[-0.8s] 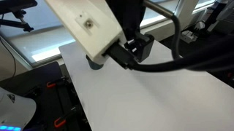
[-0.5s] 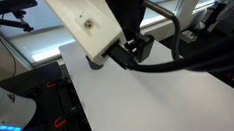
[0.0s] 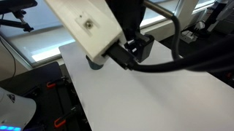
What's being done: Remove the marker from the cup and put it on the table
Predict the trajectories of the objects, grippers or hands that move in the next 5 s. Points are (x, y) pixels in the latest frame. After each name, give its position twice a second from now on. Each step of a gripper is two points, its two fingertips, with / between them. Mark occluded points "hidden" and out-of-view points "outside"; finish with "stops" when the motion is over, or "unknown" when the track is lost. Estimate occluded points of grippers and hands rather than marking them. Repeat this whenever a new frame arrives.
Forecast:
gripper: (132, 60)/(113, 42) (132, 60)/(113, 42) (131, 60)/(112, 42) (118, 58)/(102, 45) (117, 58)/(101, 45) (111, 57)/(97, 46) (107, 55)/(93, 46) (106, 55)/(92, 46) (107, 52)/(94, 46) stops

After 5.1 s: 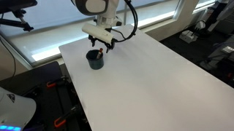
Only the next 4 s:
red-capped marker: (98, 57) (98, 57) (99, 55) (100, 53) (100, 51) (108, 37) (118, 34) (123, 46) (118, 57)
gripper: (107, 52)/(95, 47) (107, 52)/(95, 47) (103, 52)/(99, 50) (102, 52)/(100, 51) (104, 47)/(101, 46) (110, 30)/(108, 29) (123, 27)/(120, 26) (126, 41)/(124, 40) (121, 54)/(119, 53)

